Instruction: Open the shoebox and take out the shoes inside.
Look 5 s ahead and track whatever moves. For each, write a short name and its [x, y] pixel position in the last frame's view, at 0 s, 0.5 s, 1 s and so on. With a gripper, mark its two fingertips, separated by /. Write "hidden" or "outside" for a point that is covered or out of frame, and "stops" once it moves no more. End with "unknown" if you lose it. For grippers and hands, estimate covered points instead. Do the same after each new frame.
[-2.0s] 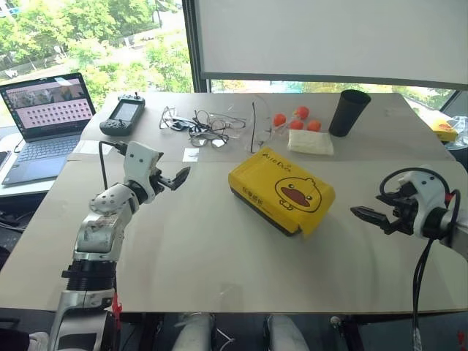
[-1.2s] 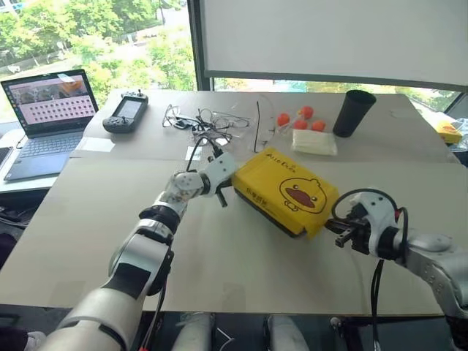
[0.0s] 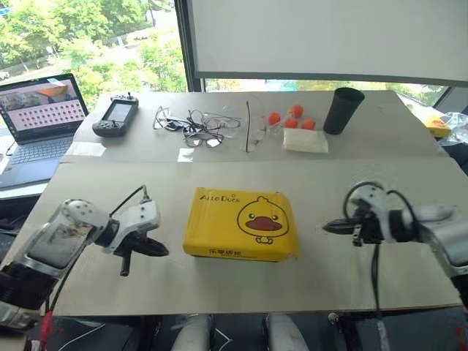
yellow and black shoebox: [241, 224] [237, 224] [230, 220] [223, 213] [221, 202] [217, 206] [214, 208] [207, 201] [204, 198] [198, 201] [187, 214]
pink shoe: hidden hidden hidden [223, 229] [221, 229] [218, 229] [216, 229] [208, 216] [205, 208] [202, 205] [196, 214]
pink shoe: hidden hidden hidden [222, 205] [220, 205] [217, 205] [214, 204] [210, 194] [210, 189] [210, 187] hidden
left gripper: [169, 254]/[167, 250] [163, 196]/[158, 170] [171, 187]/[163, 150] [175, 182]/[165, 144] [183, 181]/[173, 143] [186, 190]/[174, 153] [183, 191]/[170, 155] [186, 190]/[171, 153] [191, 191]/[177, 155] stops
right gripper: [322, 229]/[324, 226] [296, 235]/[297, 233] [282, 221]/[283, 218] [269, 206]/[270, 203] [248, 192]/[249, 189] [228, 215]/[230, 211] [218, 225]/[221, 220] [210, 207]/[213, 203] [210, 196]/[211, 193] [208, 193]/[209, 190] [208, 205]/[209, 202]

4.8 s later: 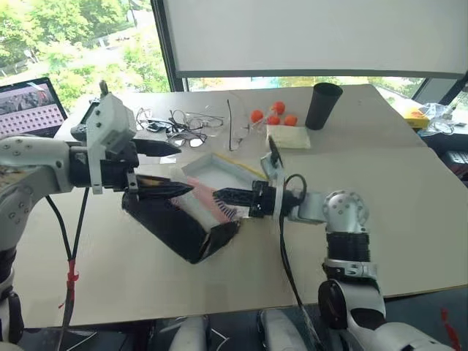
yellow and black shoebox: [190, 208] [184, 223] [180, 223] [180, 220] [191, 207] [191, 207] [186, 207] [186, 207] [181, 208] [173, 209] [171, 209]
pink shoe: [200, 207] [192, 225] [188, 221] [191, 201] [229, 147] [288, 159] [325, 189] stops
pink shoe: hidden [181, 223] [180, 222] [181, 217] [189, 205] [189, 204] [184, 205] [184, 205] [180, 206] [172, 207] [170, 208]
left gripper: [195, 187]/[181, 151] [187, 189]/[174, 156] [167, 224]/[156, 189] [152, 252]/[143, 216] [164, 236]/[154, 200] [175, 198]/[162, 163] [157, 189]/[138, 158] [128, 192]/[107, 161] [112, 193]/[89, 161] [115, 191]/[92, 159] [118, 188]/[94, 156]
right gripper: [213, 195]/[214, 192] [200, 220]/[201, 217] [198, 214]/[200, 211] [199, 191]/[201, 188] [230, 133]/[232, 129] [286, 147]/[288, 144] [297, 176]/[301, 171] [248, 192]/[256, 175] [212, 195]/[222, 171] [195, 196]/[205, 170] [184, 209]/[195, 184]

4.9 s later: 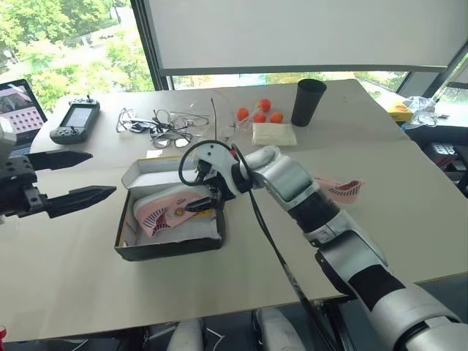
yellow and black shoebox: [171, 208] [172, 209] [172, 210] [172, 210] [171, 210] [172, 208] [171, 207] [169, 205] [167, 203] [164, 193] [161, 182]
pink shoe: [325, 189] [325, 189] [325, 189] [326, 189] [324, 189] [324, 189] [323, 189] [321, 189] [320, 189] [317, 187] [314, 186]
pink shoe: [170, 208] [170, 208] [171, 208] [171, 208] [170, 208] [171, 209] [172, 205] [173, 198] [173, 193] [170, 185] [167, 178]
left gripper: [117, 188]/[93, 156] [121, 189]/[98, 157] [116, 187]/[92, 156] [103, 184]/[76, 155] [100, 187]/[72, 157] [103, 188]/[75, 159] [107, 187]/[80, 159] [112, 185]/[85, 157] [117, 181]/[90, 154] [121, 181]/[95, 154] [124, 181]/[101, 154]
right gripper: [184, 209]/[195, 184] [186, 207]/[197, 182] [176, 213]/[184, 189] [151, 221]/[149, 199] [137, 219]/[131, 206] [149, 223]/[145, 215] [156, 216]/[153, 210] [159, 205]/[156, 200] [159, 195]/[156, 191] [157, 184]/[154, 180] [155, 172]/[152, 168]

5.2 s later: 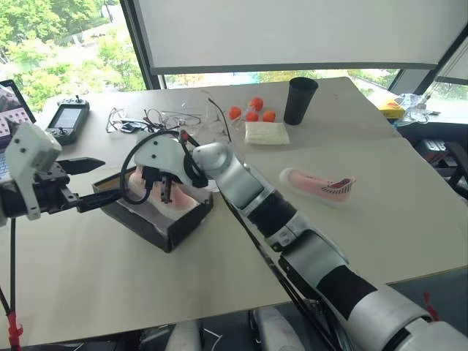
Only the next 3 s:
yellow and black shoebox: [159, 202] [167, 197] [175, 191] [177, 190] stops
pink shoe: [164, 193] [172, 177] [161, 131] [266, 168] [304, 211] [305, 224] [306, 227]
left gripper: [127, 192]/[105, 162] [139, 209]/[117, 183] [143, 210]/[121, 183] [129, 175]/[106, 144] [149, 167]/[130, 135] [157, 162]/[139, 133] [122, 160]/[92, 150]
right gripper: [154, 179]/[151, 175] [155, 158]/[152, 155] [144, 95]/[144, 90] [244, 145]/[246, 142] [283, 194]/[282, 189] [308, 185]/[317, 165] [379, 164]/[400, 147]

